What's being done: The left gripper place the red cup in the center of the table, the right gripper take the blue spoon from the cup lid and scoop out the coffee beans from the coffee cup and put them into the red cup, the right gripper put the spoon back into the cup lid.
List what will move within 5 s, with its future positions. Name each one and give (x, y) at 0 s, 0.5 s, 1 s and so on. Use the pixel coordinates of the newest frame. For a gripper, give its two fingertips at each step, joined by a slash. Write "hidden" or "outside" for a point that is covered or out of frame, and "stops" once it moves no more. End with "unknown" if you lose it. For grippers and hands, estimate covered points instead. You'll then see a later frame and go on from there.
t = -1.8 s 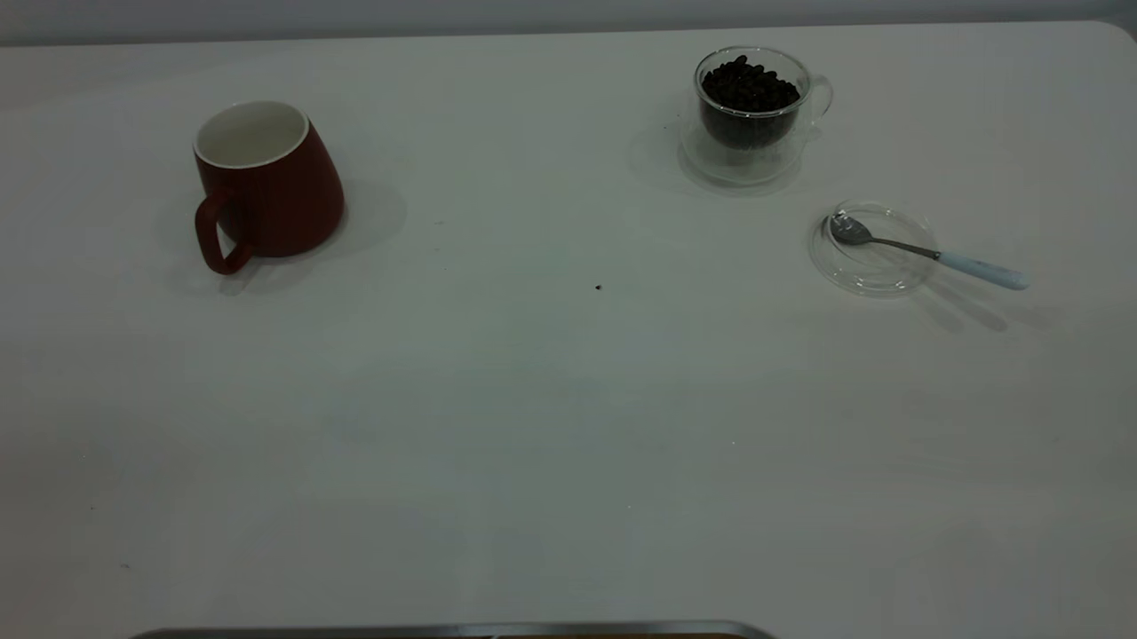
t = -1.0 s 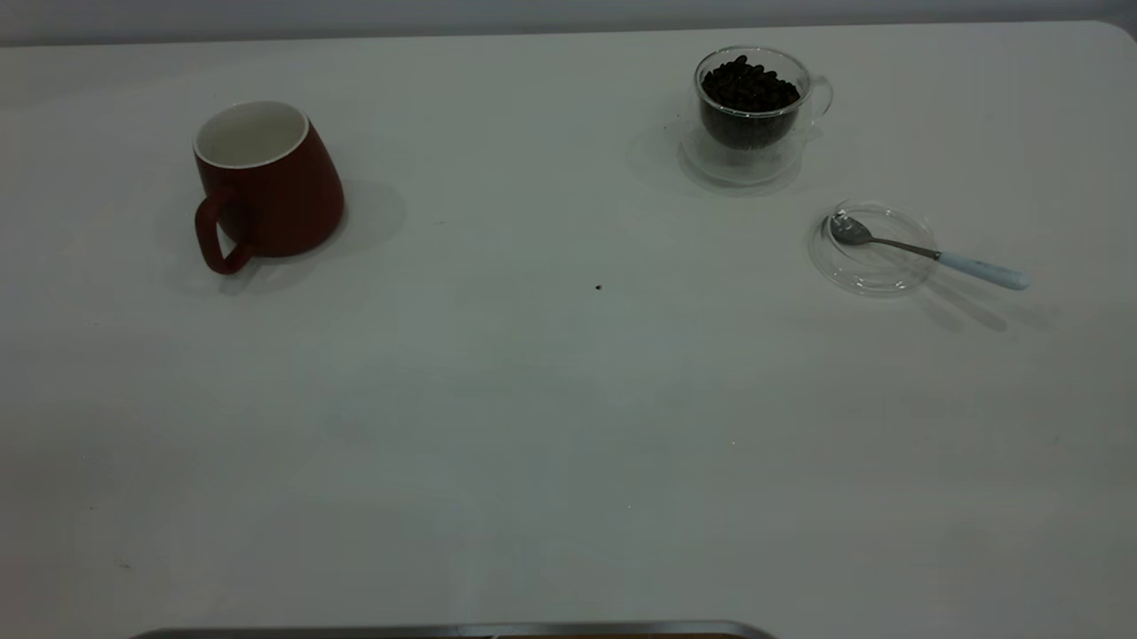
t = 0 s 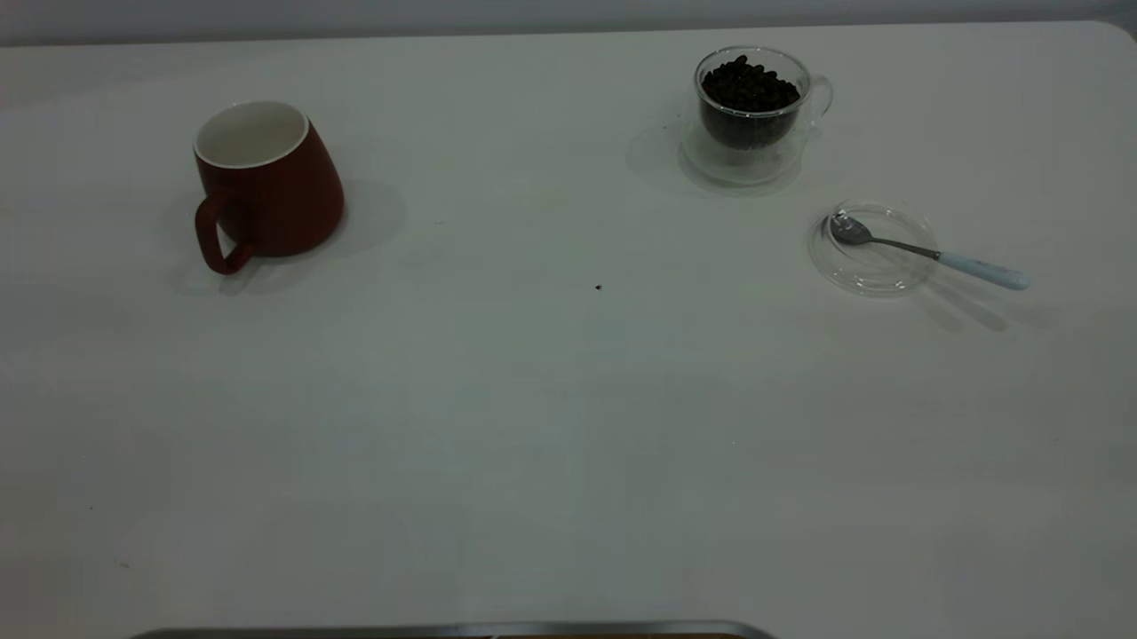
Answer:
red cup: (268, 185) (268, 185) (268, 185) (268, 185) (268, 185) (283, 180) (365, 178) (478, 184) (533, 190) stops
robot's left gripper: outside outside outside (2, 92)/(6, 148) (136, 129)/(135, 182) (202, 137)/(195, 190) (283, 123)/(272, 179) (424, 128)/(414, 187) (466, 106)/(462, 167) outside outside

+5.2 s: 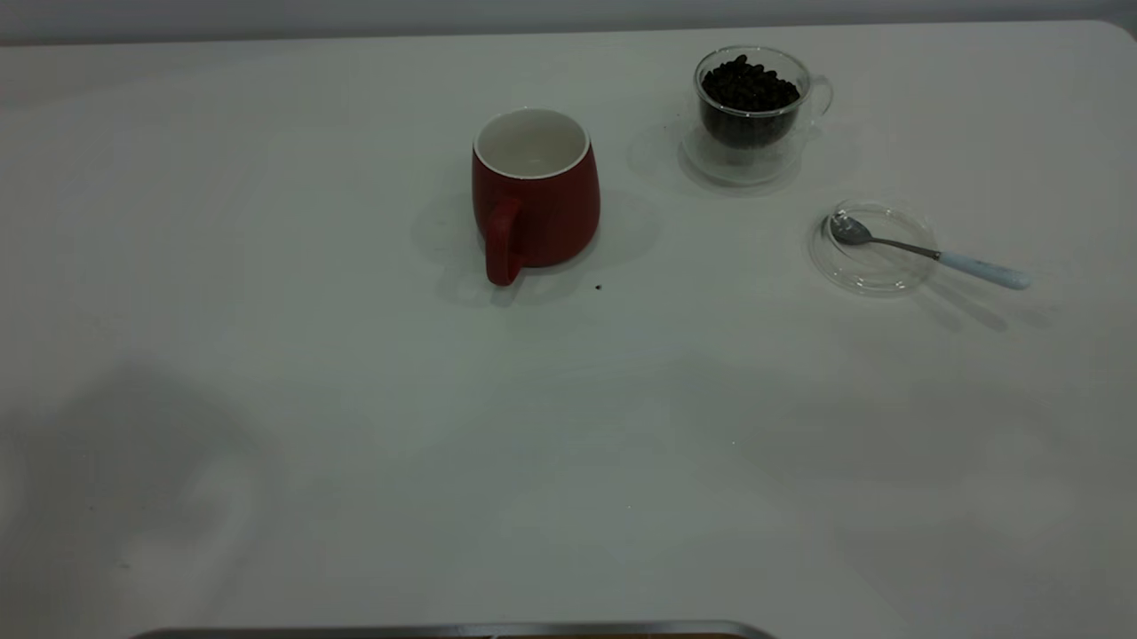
robot's right gripper: outside outside outside outside outside outside outside outside outside outside (1131, 76)/outside

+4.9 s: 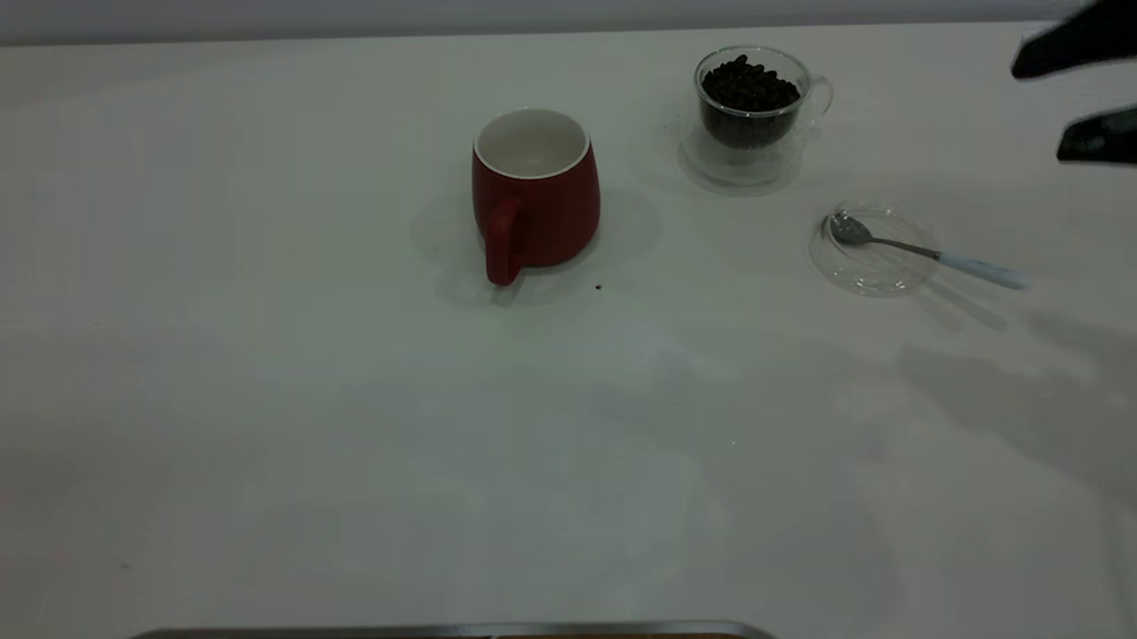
blue-handled spoon: (927, 252) (927, 252) (927, 252) (927, 252) (927, 252) (927, 252) (927, 251) (926, 248) (926, 246) (927, 236) (929, 223)
robot's right gripper: (1126, 48)/outside (1101, 208)/(1131, 286) (1097, 258)/(1113, 335) (1103, 261)/(1123, 335) (1083, 254)/(1113, 324) (1069, 258)/(1098, 325) (1048, 251)/(1071, 316) (1044, 259)/(1060, 306) (1046, 267)/(1056, 295) (1041, 254)/(1045, 270) (1050, 235)/(1055, 249)

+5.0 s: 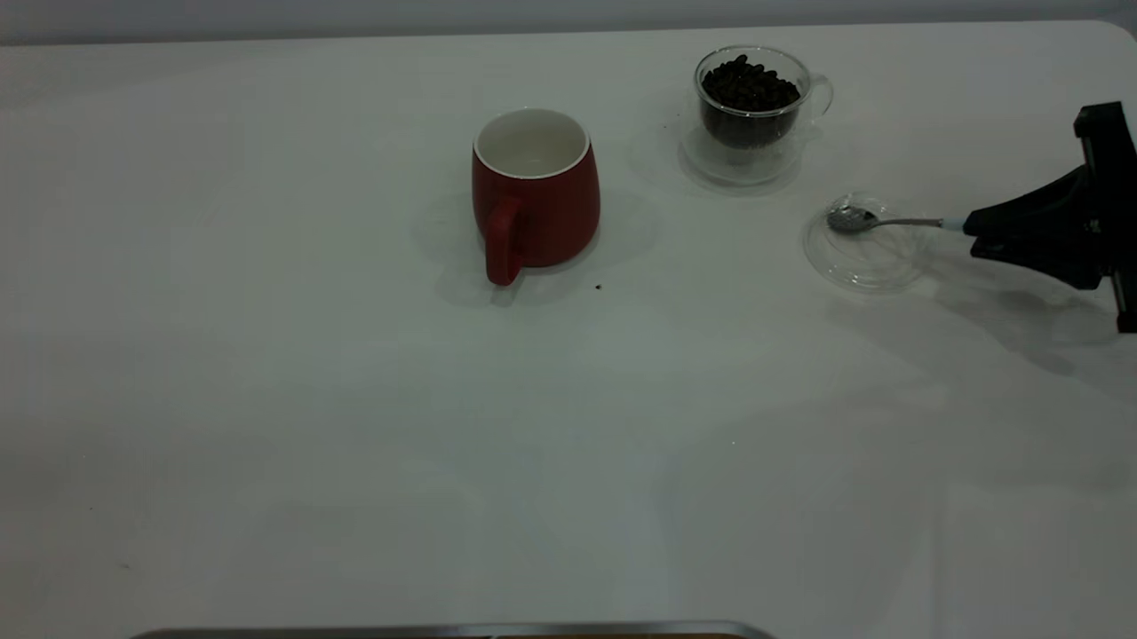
blue-handled spoon: (929, 222) (948, 212) (949, 107) (870, 52) (847, 38) (840, 49) (828, 73) (812, 90) (806, 100) (811, 97) (817, 83)
robot's right gripper: (1053, 233)/(1057, 247) (1079, 220)/(1085, 234) (1094, 115)/(1099, 129) (1002, 35)/(1009, 48) (972, 17)/(982, 26) (967, 40)/(978, 47) (949, 68)/(959, 74) (926, 93)/(936, 101) (922, 82)/(930, 92) (936, 95)/(942, 107) (938, 78)/(943, 90)

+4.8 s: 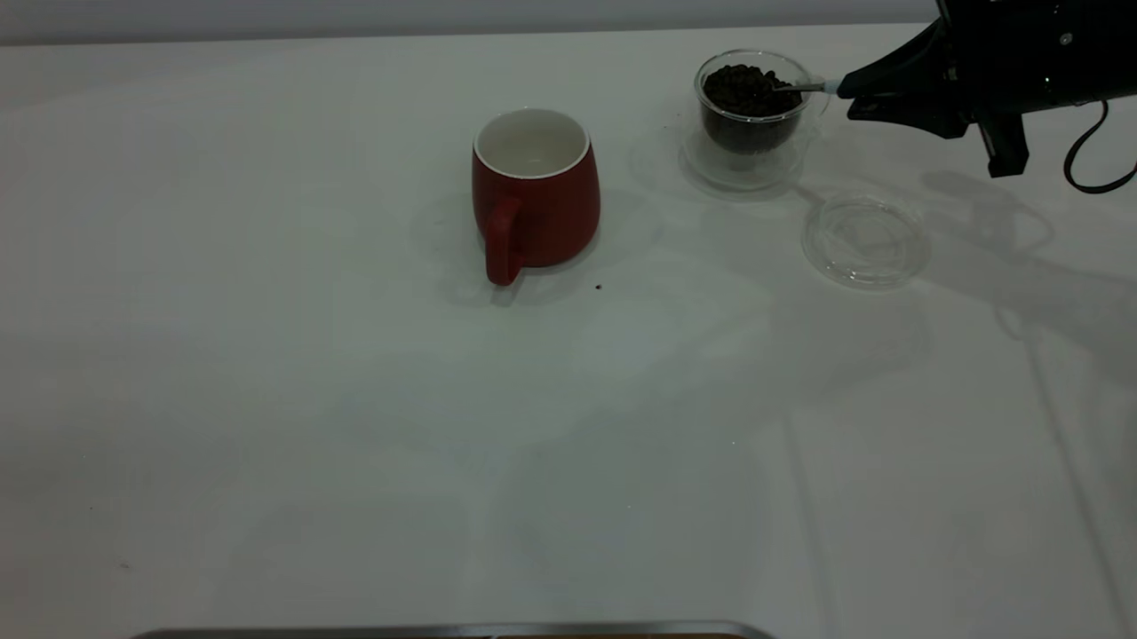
blue-handled spoon: (815, 87) (821, 76) (815, 65) (809, 55) (803, 44) (741, 67) (679, 89) (617, 111) (619, 116) (622, 108) (650, 78)
spoonful of coffee beans: (746, 83) (749, 72) (741, 62) (733, 51) (725, 41) (661, 65) (596, 89) (532, 113) (529, 143) (529, 163) hidden
robot's right gripper: (939, 80)/(945, 92) (944, 68)/(949, 81) (943, 60)/(946, 73) (938, 51)/(941, 65) (933, 40)/(935, 54) (900, 32)/(902, 46) (792, 51)/(796, 66) (742, 84)/(747, 96) (757, 104)/(765, 113) (757, 108)/(765, 110) (774, 40)/(783, 50)

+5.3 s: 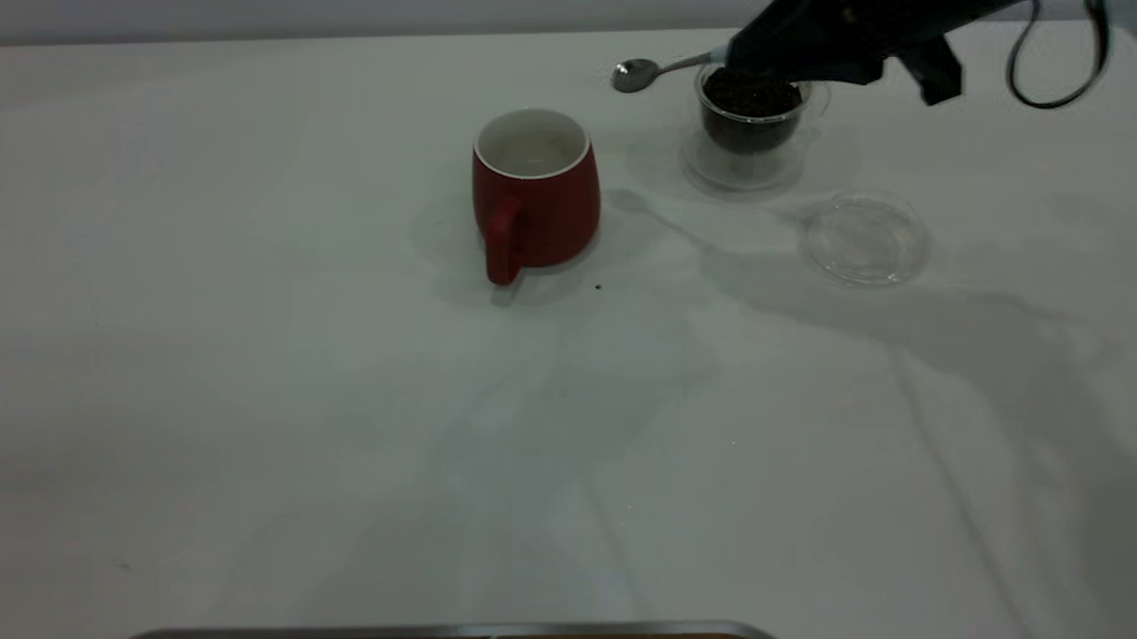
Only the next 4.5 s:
blue-handled spoon: (704, 59) (845, 103) (947, 147) (959, 195) (940, 201) (929, 204) (918, 211) (899, 218) stops
robot's right gripper: (832, 25)/(842, 36) (969, 93)/(978, 107) (1085, 125)/(1095, 139) (1068, 197)/(1078, 210) (1064, 205)/(1072, 218) (1043, 209)/(1049, 223) (1032, 212)/(1038, 226) (1010, 217)/(1015, 230) (1008, 225)/(1014, 238) (1013, 232)/(1019, 245)

